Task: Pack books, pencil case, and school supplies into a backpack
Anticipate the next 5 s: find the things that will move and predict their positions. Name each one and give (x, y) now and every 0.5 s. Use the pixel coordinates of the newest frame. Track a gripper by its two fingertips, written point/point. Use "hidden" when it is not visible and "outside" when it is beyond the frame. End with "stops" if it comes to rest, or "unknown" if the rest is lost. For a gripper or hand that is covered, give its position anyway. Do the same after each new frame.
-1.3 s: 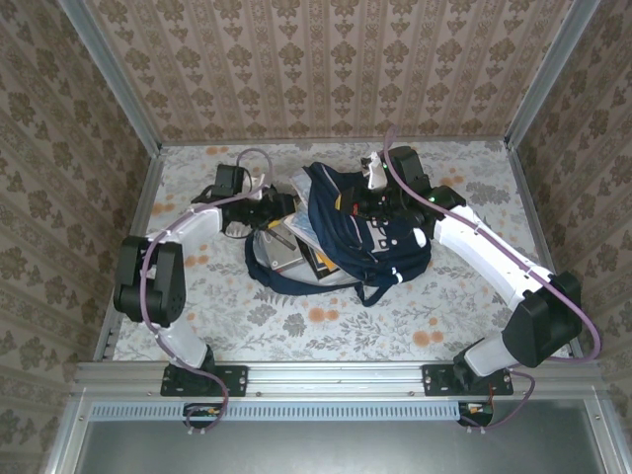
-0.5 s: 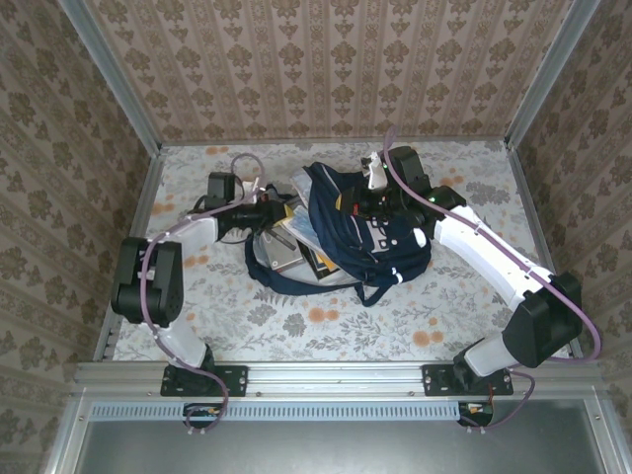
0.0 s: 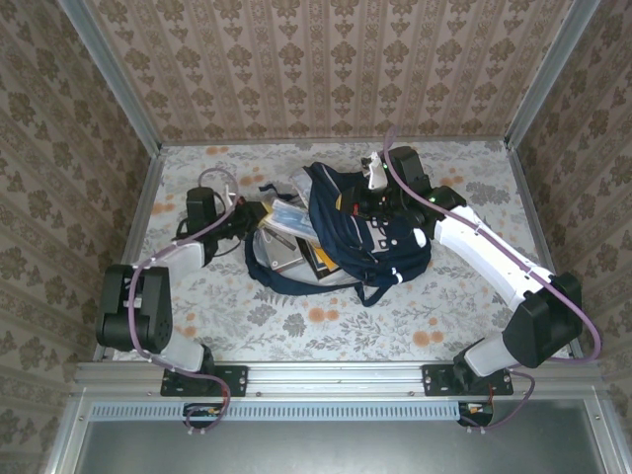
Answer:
left gripper: (270, 206)/(268, 214) (282, 215)/(282, 224) (295, 223)/(297, 233) (308, 231)/(311, 242) (291, 222)/(295, 232) (274, 214)/(279, 223) (280, 210)/(286, 220) (301, 210)/(307, 220) (303, 202)/(307, 211) (305, 193)/(307, 201) (305, 186)/(306, 194)
right gripper: (338, 199)/(337, 207) (338, 199)/(337, 208) (338, 200)/(337, 209) (339, 201)/(338, 210) (339, 201)/(338, 210) (339, 201)/(338, 210) (339, 202)/(338, 211) (339, 202)/(338, 211) (337, 215)/(337, 225) (335, 227)/(336, 240) (336, 247)/(337, 261)

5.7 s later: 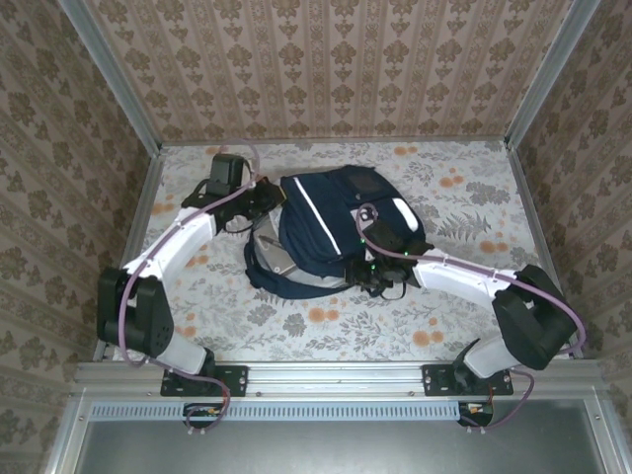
navy blue backpack: (332, 232) (304, 223) (309, 218) (309, 218) (309, 218) (309, 217) (314, 213) stops
gray notebook: (279, 250) (289, 263) (341, 258) (341, 257) (341, 256) (342, 255) (369, 237) stops
left gripper: (282, 192)/(284, 199) (278, 212)/(283, 220) (354, 229)/(359, 240) (328, 230)/(332, 241) (302, 231)/(305, 241) (275, 232)/(278, 242) (326, 240)/(330, 252) (328, 239)/(332, 252) (336, 238)/(340, 250) (327, 232)/(334, 247) (313, 232)/(320, 246)
right gripper: (347, 271)/(348, 279) (350, 212)/(351, 220) (365, 183)/(364, 191) (366, 204)/(364, 212) (366, 226)/(364, 234) (366, 248)/(364, 256) (386, 212)/(383, 220) (380, 213)/(375, 227) (364, 212)/(358, 224) (367, 215)/(362, 226) (374, 214)/(369, 223)

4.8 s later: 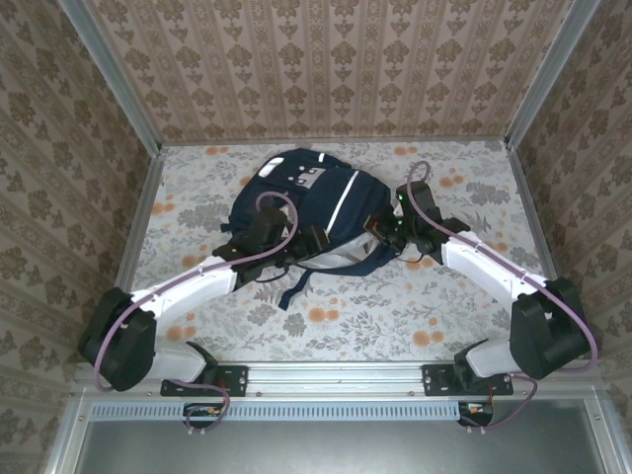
navy blue backpack: (314, 213) (321, 212) (328, 211) (332, 211) (334, 210) (331, 210) (325, 210) (319, 210) (311, 211) (303, 213) (294, 214)
left gripper: (322, 228)/(330, 245) (300, 237)/(306, 249) (292, 242)/(297, 251) (297, 244)/(301, 252) (295, 246)/(299, 254) (291, 244)/(294, 251) (279, 241)/(282, 248) (267, 239)/(270, 246) (275, 243)/(278, 250) (294, 250)/(300, 259) (314, 258)/(321, 268)
right gripper: (369, 217)/(364, 227) (380, 209)/(376, 217) (391, 210)/(387, 218) (376, 236)/(374, 249) (334, 269)/(336, 284) (319, 276)/(322, 290) (325, 274)/(328, 287) (331, 272)/(333, 284) (333, 271)/(336, 285) (335, 273)/(338, 289) (336, 275)/(339, 293)

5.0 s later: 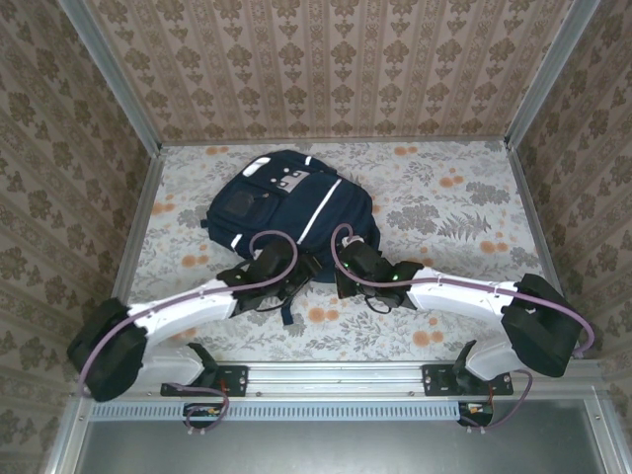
navy blue backpack: (294, 214) (291, 215) (288, 216) (288, 217) (288, 217) (288, 217) (281, 224) (273, 230) stops
left gripper: (314, 258)/(321, 268) (305, 257)/(310, 265) (297, 257)/(301, 264) (297, 257)/(301, 264) (297, 257)/(301, 264) (296, 256)/(300, 263) (268, 264)/(272, 271) (222, 255)/(225, 262) (257, 258)/(263, 268) (279, 261)/(285, 271) (276, 265)/(280, 273)
right gripper: (336, 275)/(339, 293) (343, 274)/(347, 294) (344, 275)/(348, 295) (318, 279)/(322, 299) (311, 277)/(315, 295) (317, 274)/(321, 291) (343, 262)/(345, 282) (332, 267)/(336, 286) (325, 269)/(330, 289) (324, 270)/(329, 289) (330, 260)/(333, 279)

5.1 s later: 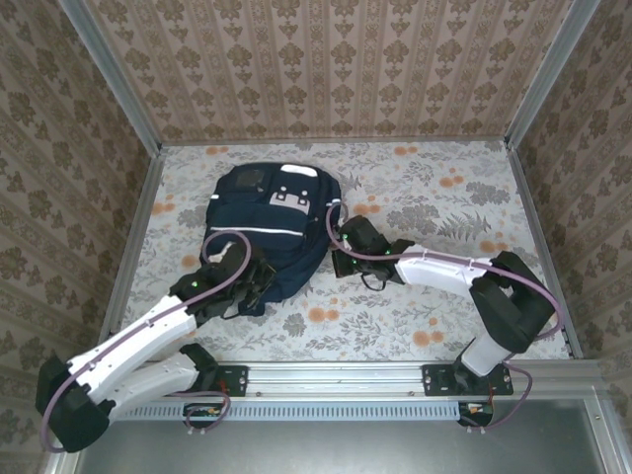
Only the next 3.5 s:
navy blue backpack: (270, 233) (267, 235) (276, 226) (284, 218) stops
left gripper: (271, 266)/(275, 274) (268, 269)/(272, 276) (307, 252)/(311, 261) (347, 218)/(353, 231) (245, 202)/(254, 222) (156, 250)/(210, 240) (172, 237)/(222, 233) (182, 229)/(229, 228)
right gripper: (332, 255)/(336, 274) (335, 234)/(338, 251) (355, 205)/(356, 223) (380, 205)/(380, 227) (408, 223)/(475, 227) (422, 229)/(478, 231) (420, 225)/(475, 226) (420, 223)/(473, 223)

